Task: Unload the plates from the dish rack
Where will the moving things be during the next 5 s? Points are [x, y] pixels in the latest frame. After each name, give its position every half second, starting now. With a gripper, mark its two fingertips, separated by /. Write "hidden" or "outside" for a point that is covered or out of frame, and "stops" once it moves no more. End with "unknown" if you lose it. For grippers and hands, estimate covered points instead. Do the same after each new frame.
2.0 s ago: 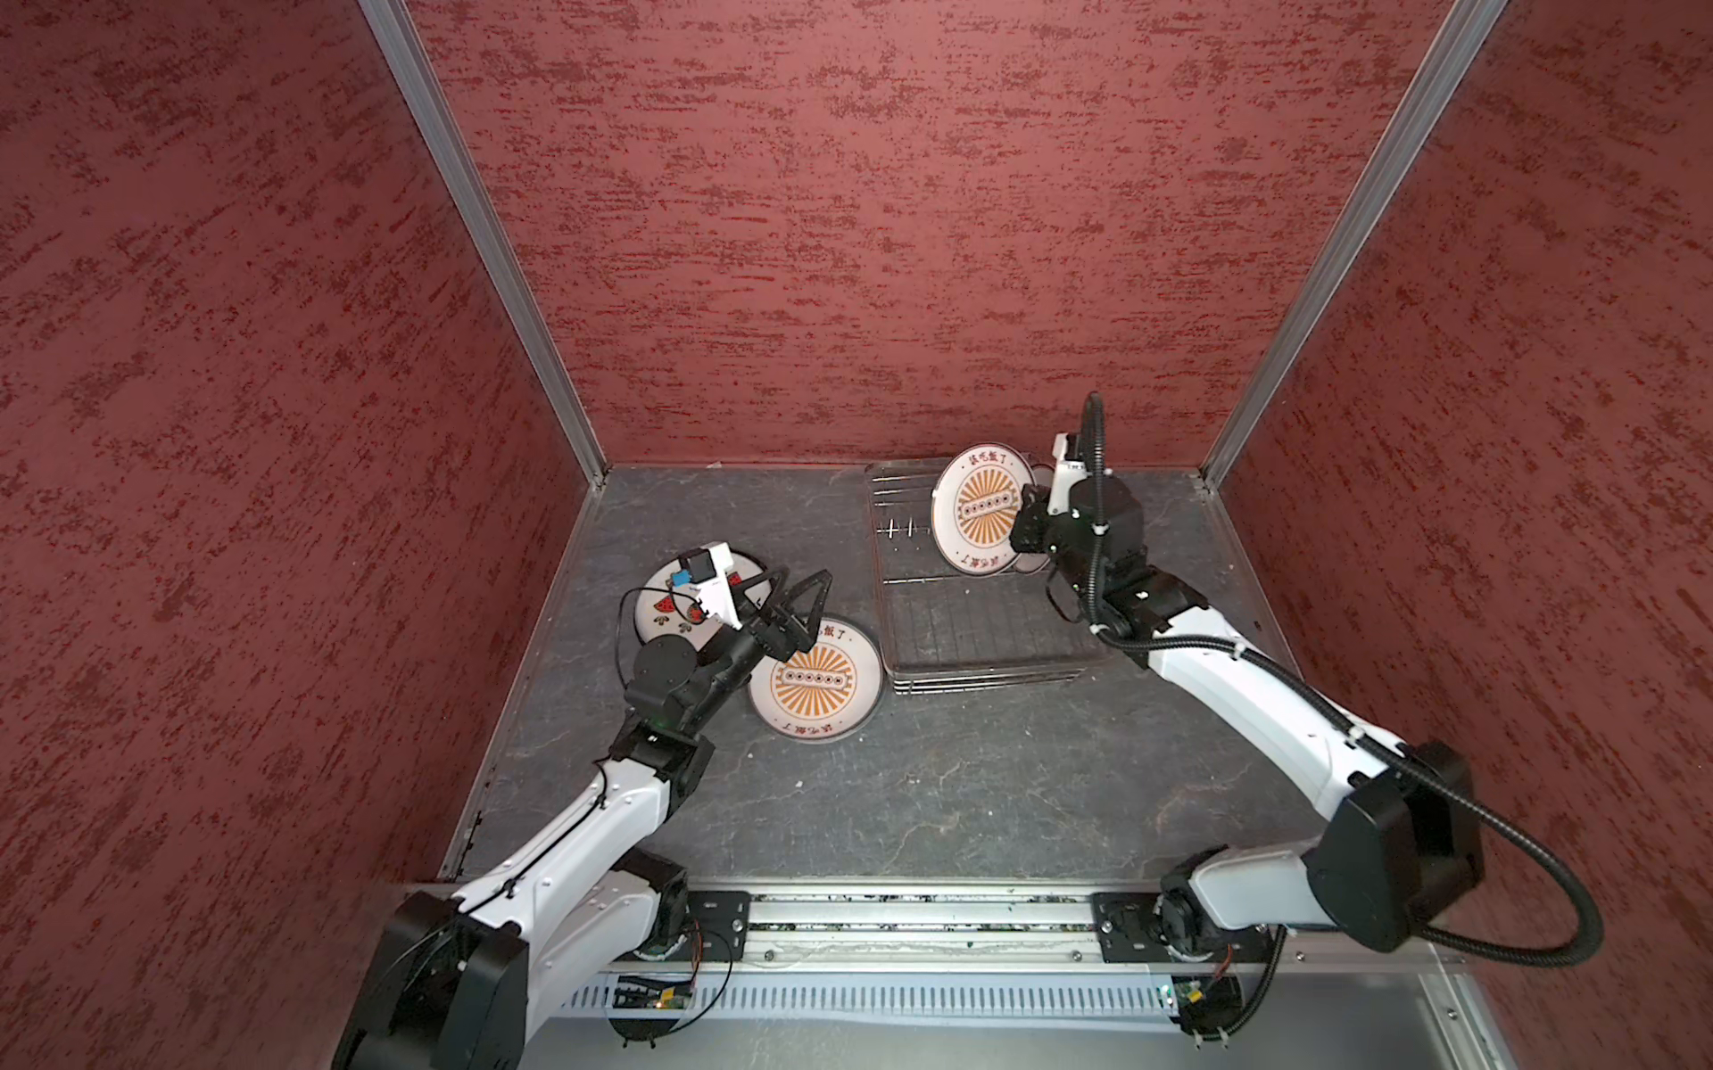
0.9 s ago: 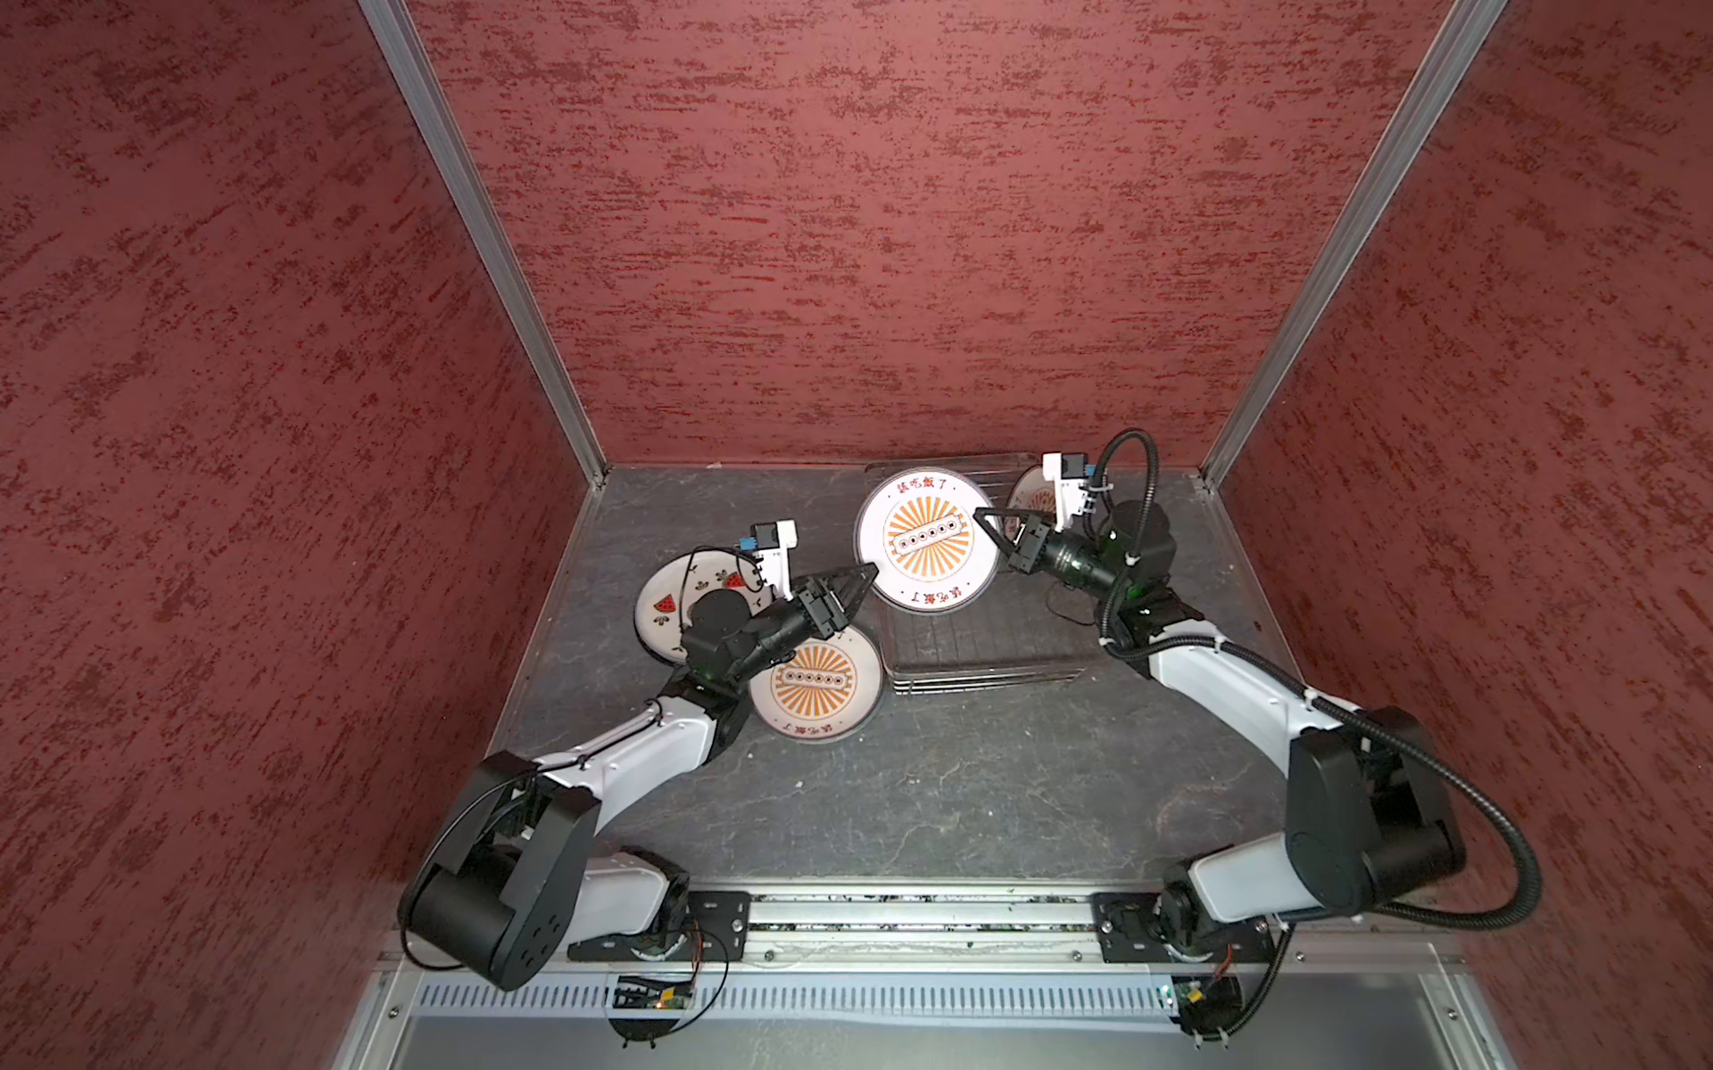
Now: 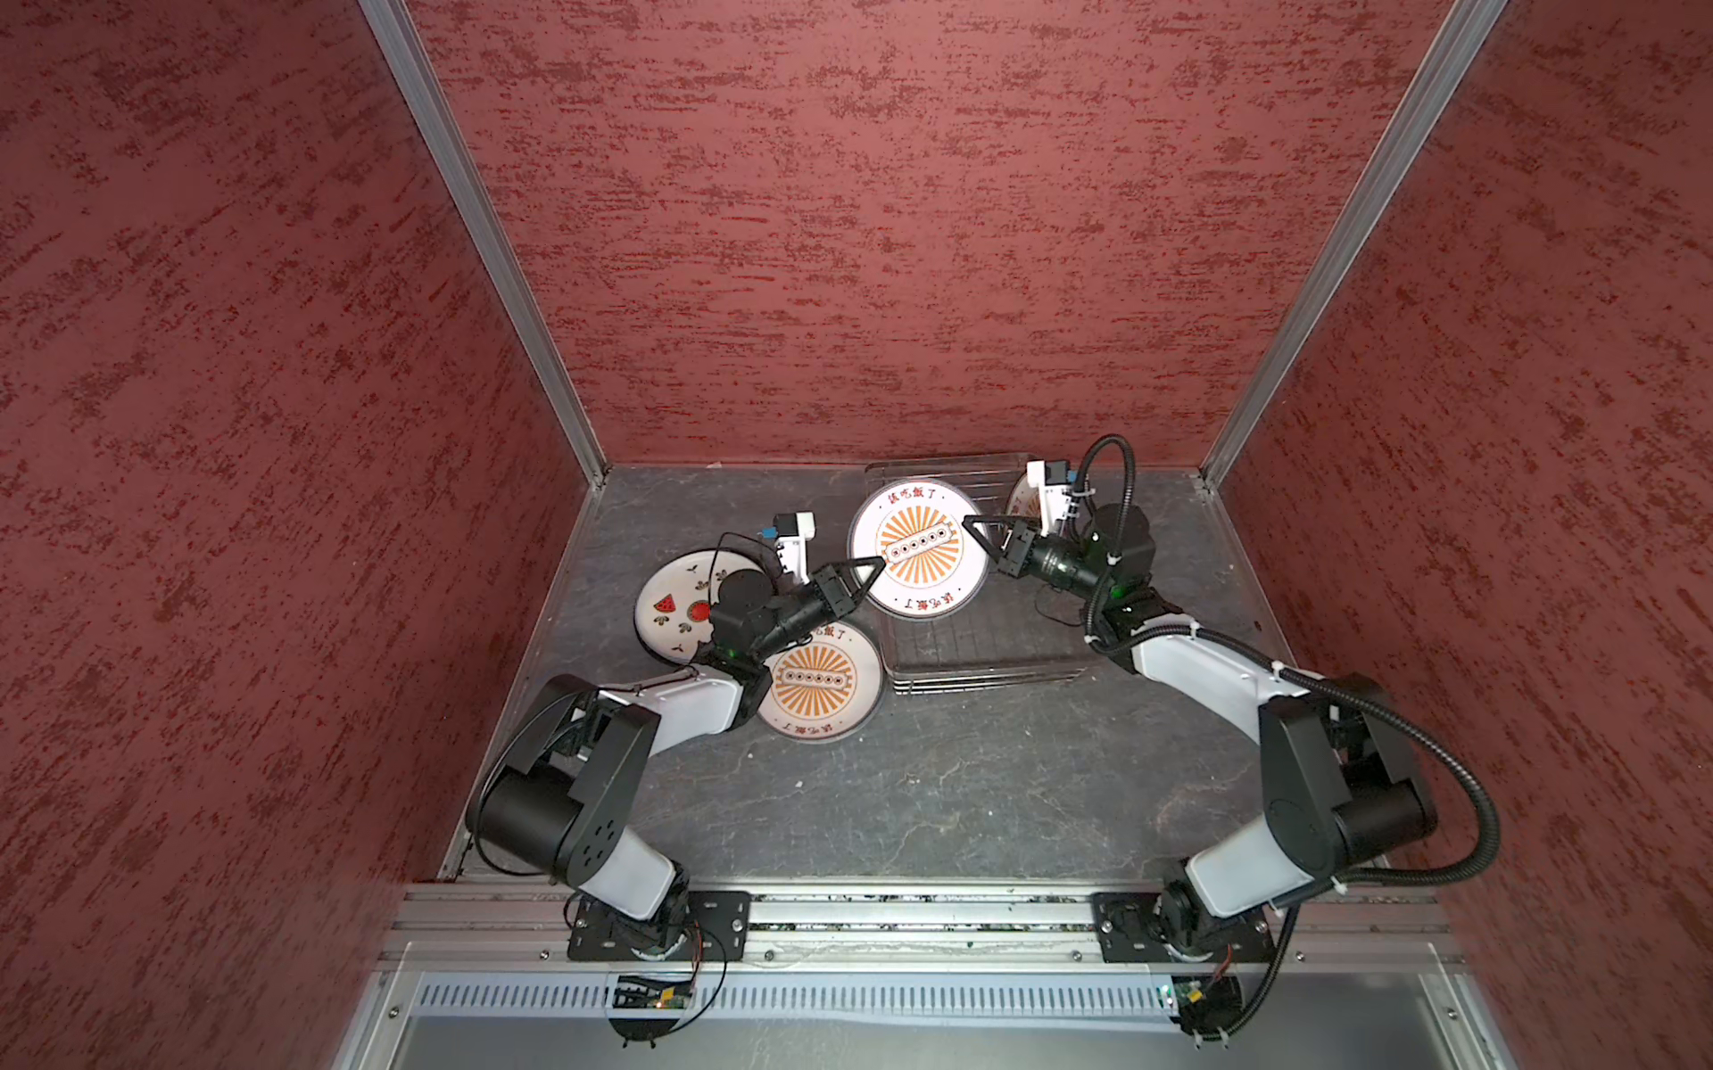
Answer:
white plate with orange sunburst: [918, 546] [907, 545] [899, 544] [852, 553] [806, 589] [798, 638] [804, 661] [805, 670] stops
robot's left gripper: [882, 563]/[884, 562] [874, 561]/[874, 560] [867, 560]/[868, 559] [811, 569]/[812, 568] [770, 612]/[772, 610] [768, 667]/[770, 665] [773, 684]/[775, 681] [774, 697]/[780, 688] [768, 697]/[783, 680] stops
robot's right gripper: [964, 520]/[965, 520] [952, 517]/[953, 517] [926, 530]/[954, 524] [948, 522]/[983, 507] [883, 573]/[925, 538] [864, 612]/[903, 571] [863, 618]/[902, 575] stops

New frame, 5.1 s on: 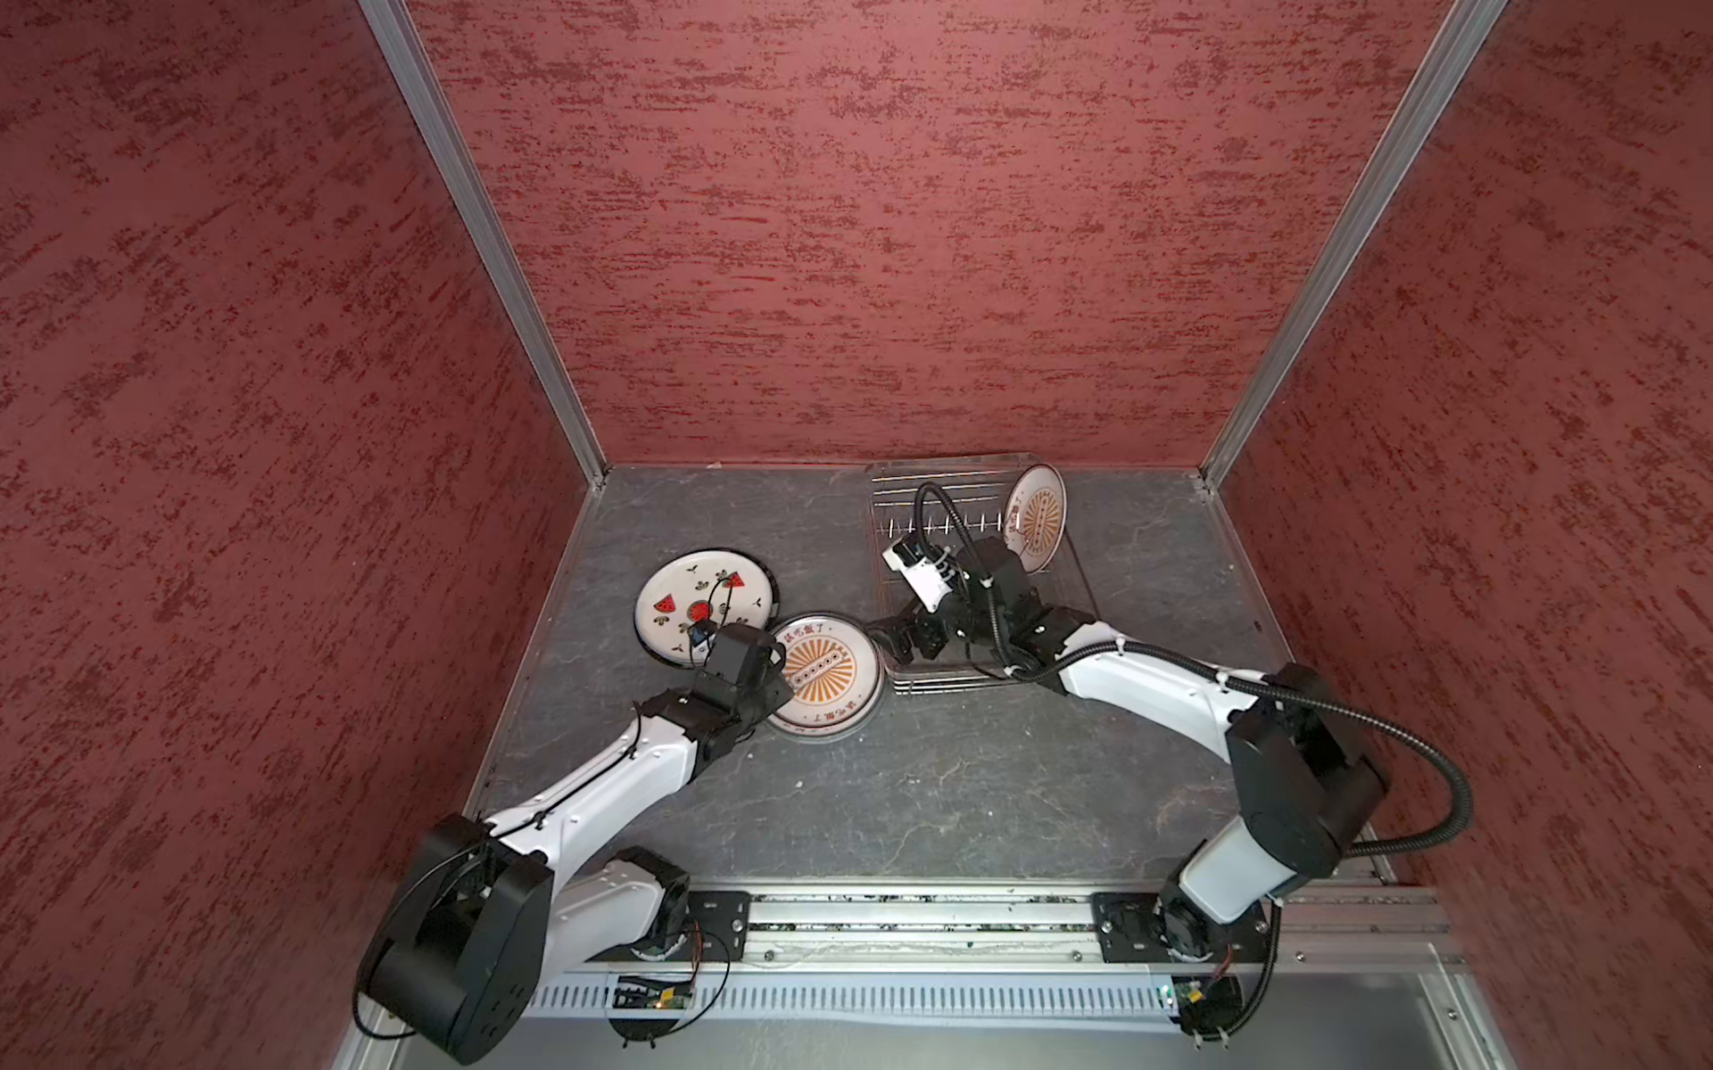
white plate with orange sunburst: [1036, 516] [1036, 516] [1036, 516] [1036, 516] [1036, 516] [1028, 516] [1031, 516] [1035, 501] [1033, 484] [974, 513] [925, 554]
robot's left gripper: [755, 696]/[781, 677] [745, 660]/[800, 629] [817, 591]/[867, 579] [859, 579]/[904, 574] [876, 582]/[919, 579] [878, 582]/[921, 579] [880, 588]/[923, 584] [881, 589]/[924, 584] [865, 593]/[907, 590] [828, 593]/[863, 607] [841, 598]/[876, 622]
robot's right gripper: [863, 629]/[902, 586] [873, 592]/[920, 556] [969, 504]/[1029, 502] [1073, 472]/[1108, 483] [1059, 486]/[1078, 490] [1043, 500]/[1054, 502] [1044, 505]/[1050, 506] [1057, 479]/[1064, 479] [1056, 478]/[1063, 478] [979, 496]/[984, 495] [949, 542]/[951, 538]

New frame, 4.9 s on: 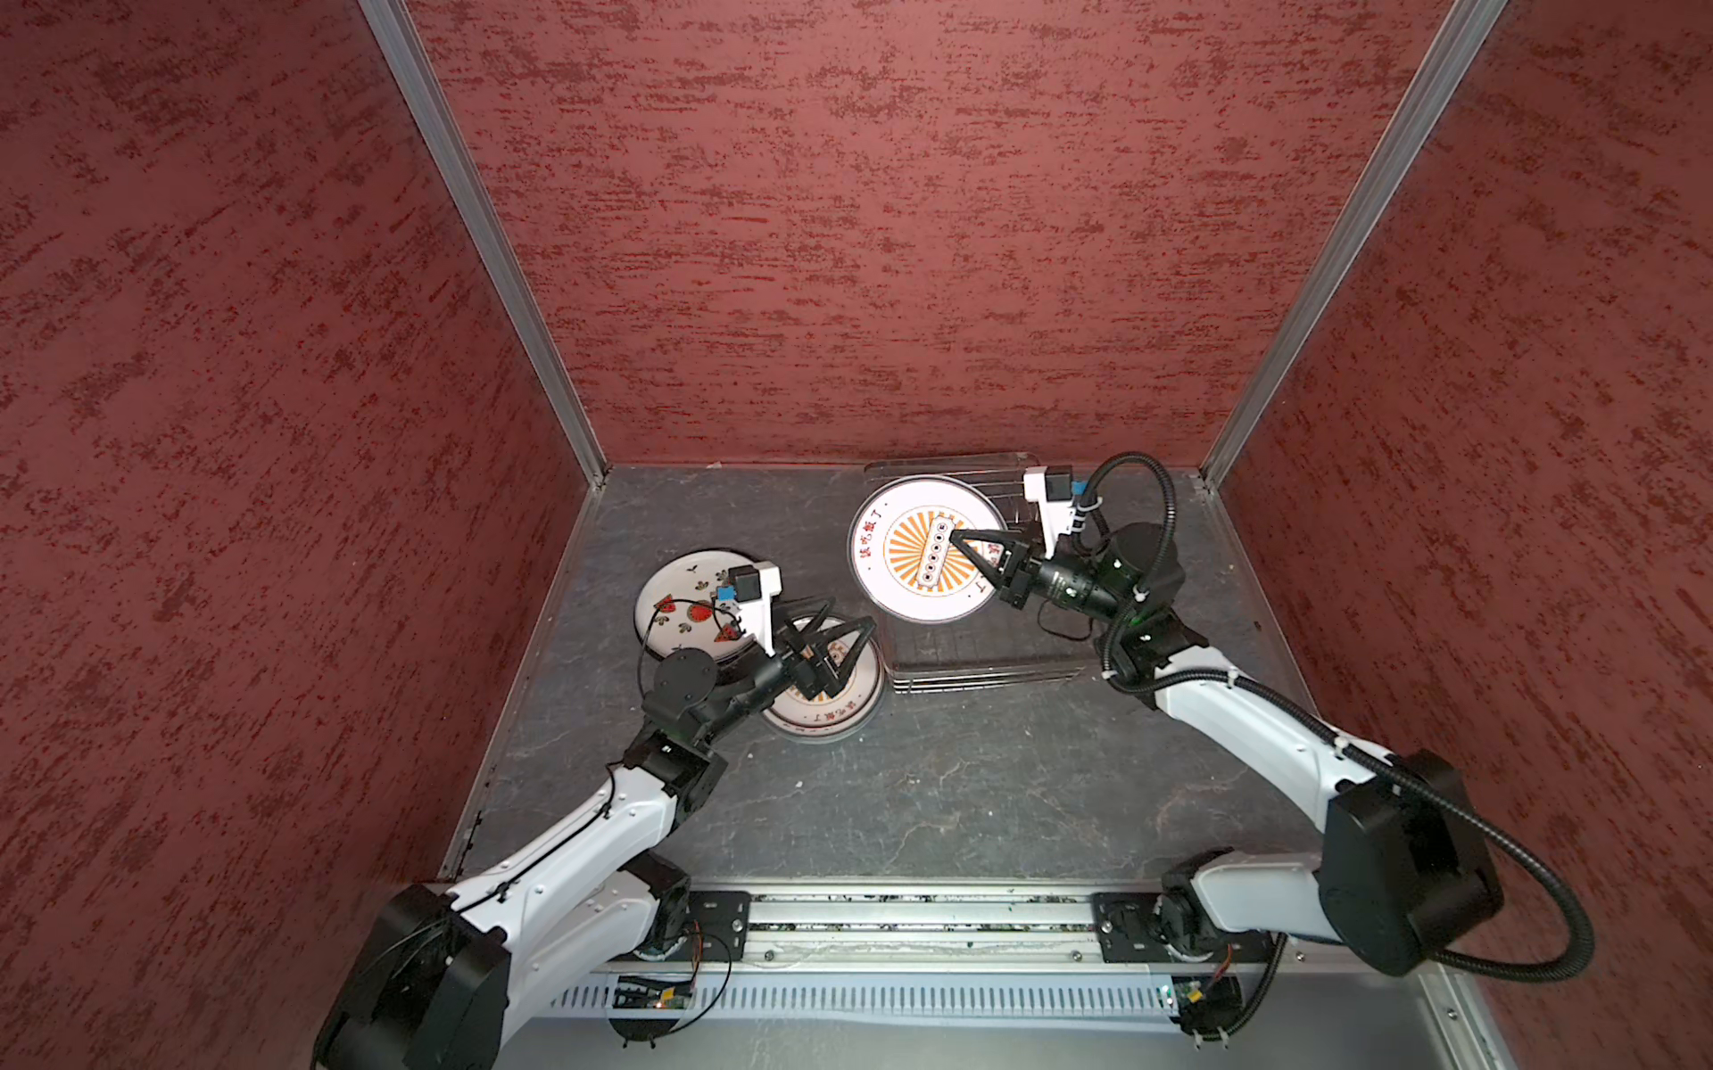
white plate with orange sunburst: [926, 548] [921, 575] [918, 586] [917, 592] [915, 594] [913, 594] [891, 583] [815, 598] [787, 625] [792, 661] [806, 669]
robot's left gripper: [836, 597]/[871, 621] [856, 601]/[885, 622] [876, 599]/[892, 614] [889, 598]/[898, 607] [893, 598]/[896, 602] [889, 597]/[892, 599] [868, 590]/[871, 591] [778, 603]/[781, 601] [768, 647]/[771, 643] [778, 678]/[779, 673] [791, 683]/[794, 676]
robot's right gripper: [952, 534]/[954, 531] [946, 557]/[946, 553] [942, 569]/[942, 565] [938, 574]/[939, 570] [936, 577]/[937, 573] [931, 585]/[934, 566] [927, 583]/[943, 550] [932, 561]/[962, 532] [897, 573]/[931, 541] [882, 587]/[919, 553] [880, 586]/[920, 553]

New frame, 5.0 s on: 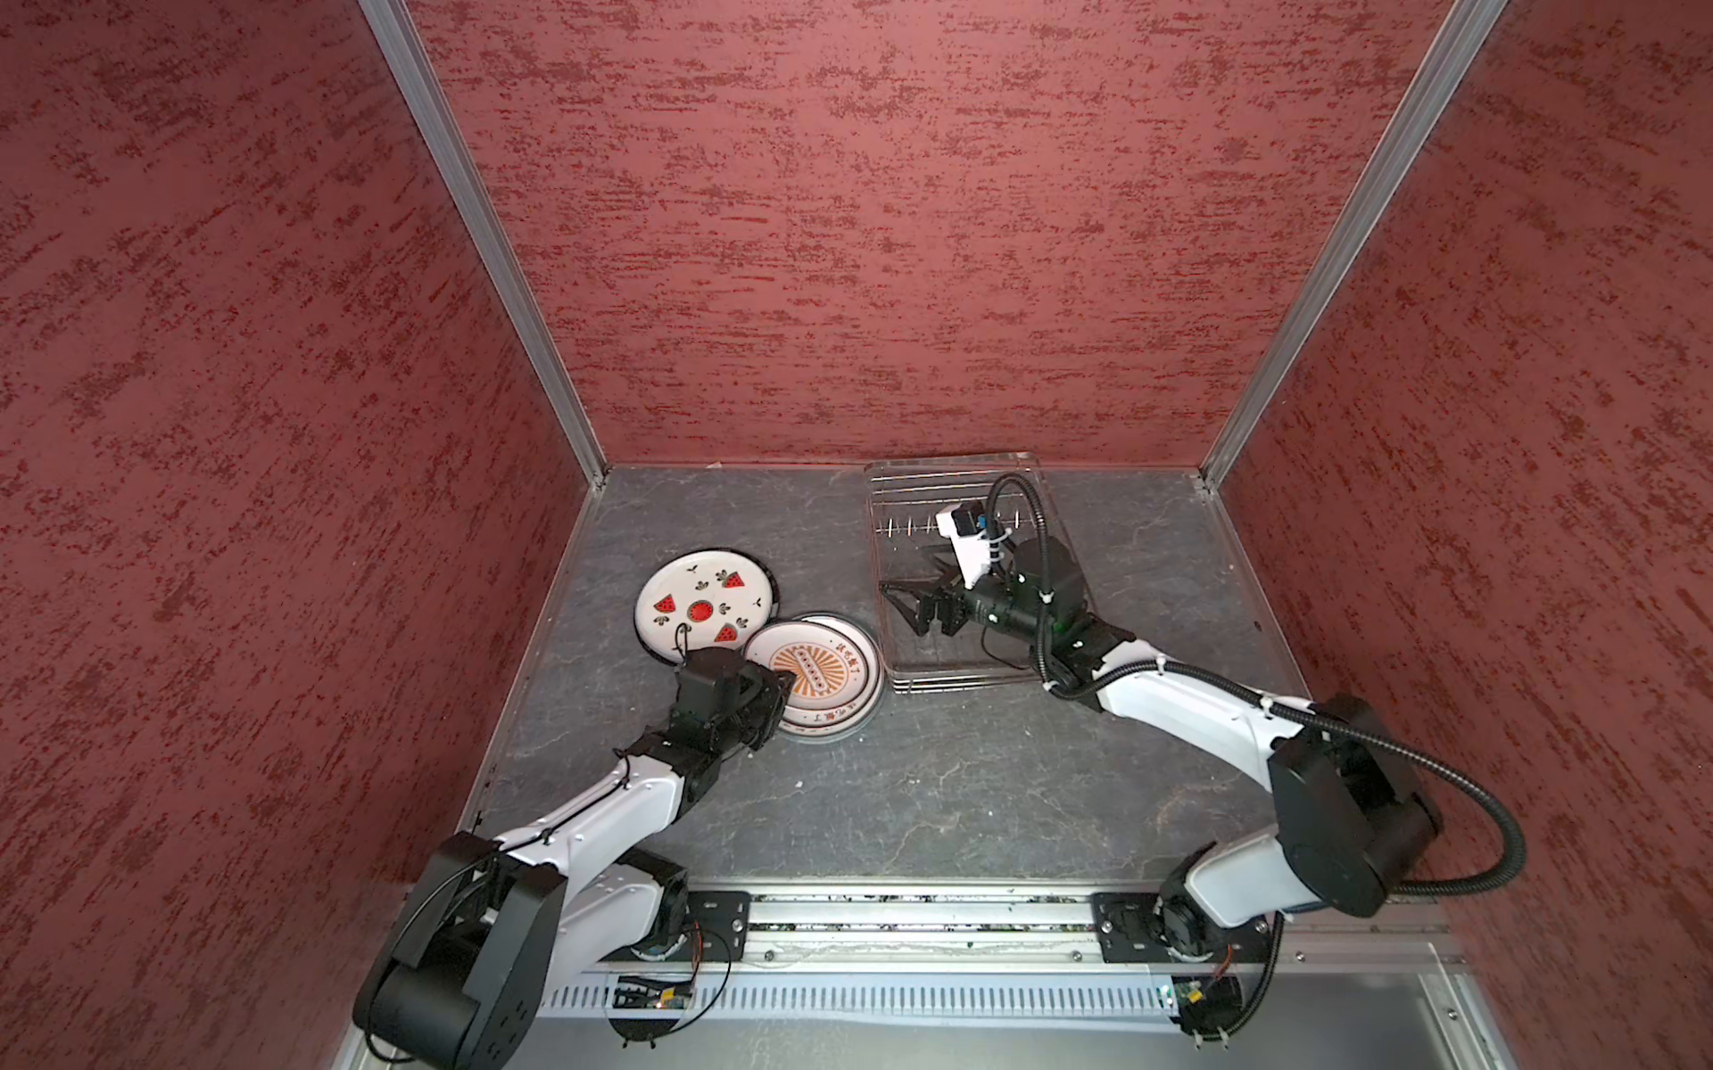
robot's left gripper: [791, 683]/[794, 676] [779, 694]/[794, 660] [779, 697]/[800, 663] [767, 697]/[791, 663] [760, 699]/[784, 667] [757, 696]/[780, 667] [753, 697]/[779, 666] [723, 678]/[767, 636] [698, 614]/[753, 590] [655, 552]/[726, 533] [639, 639]/[707, 620]
robot's right gripper: [880, 586]/[920, 553] [883, 585]/[925, 554] [883, 586]/[926, 556] [883, 587]/[927, 556] [884, 587]/[928, 556] [883, 586]/[926, 555] [876, 596]/[917, 560] [886, 598]/[928, 563] [952, 568]/[1014, 551] [1075, 549]/[1144, 560] [1144, 631]/[1206, 649]

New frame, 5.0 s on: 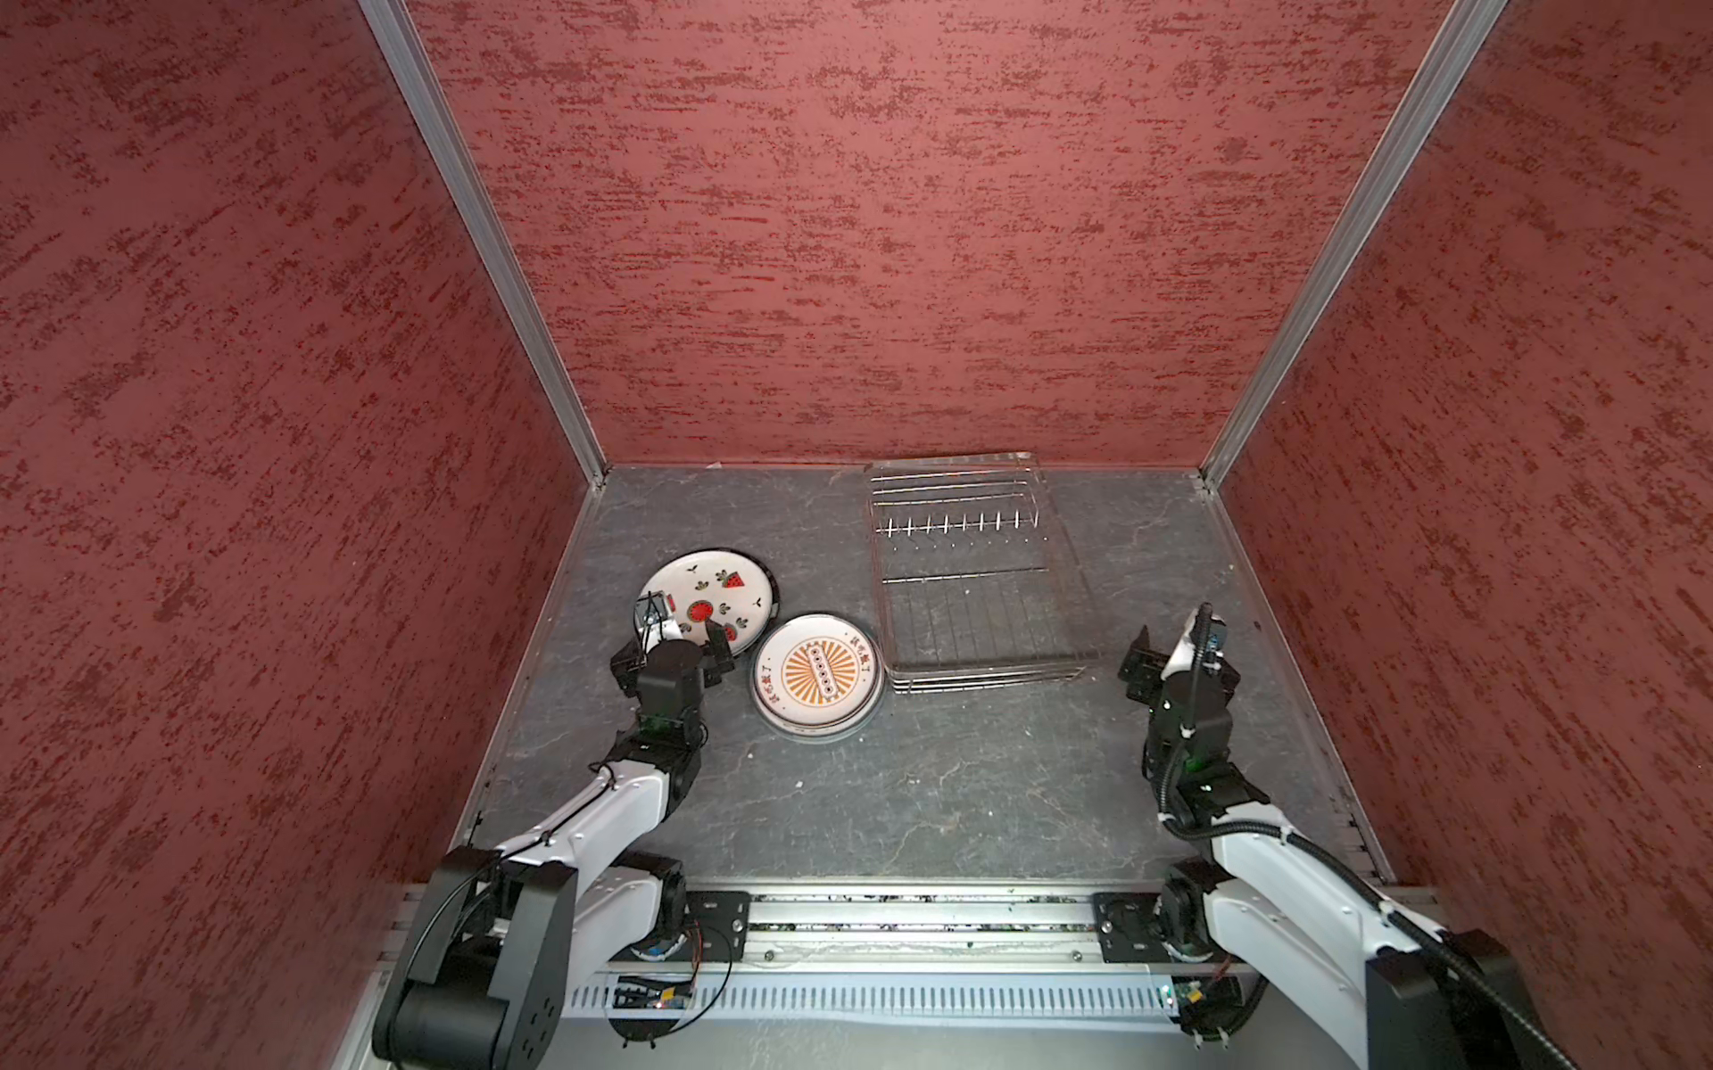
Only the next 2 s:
robot's left gripper: [639, 639]/[707, 620] [635, 626]/[701, 606] [648, 599]/[712, 585] stops
robot's right gripper: [1144, 631]/[1206, 649] [1137, 622]/[1200, 636] [1146, 591]/[1212, 609] [1131, 598]/[1196, 615] [1131, 596]/[1197, 613]

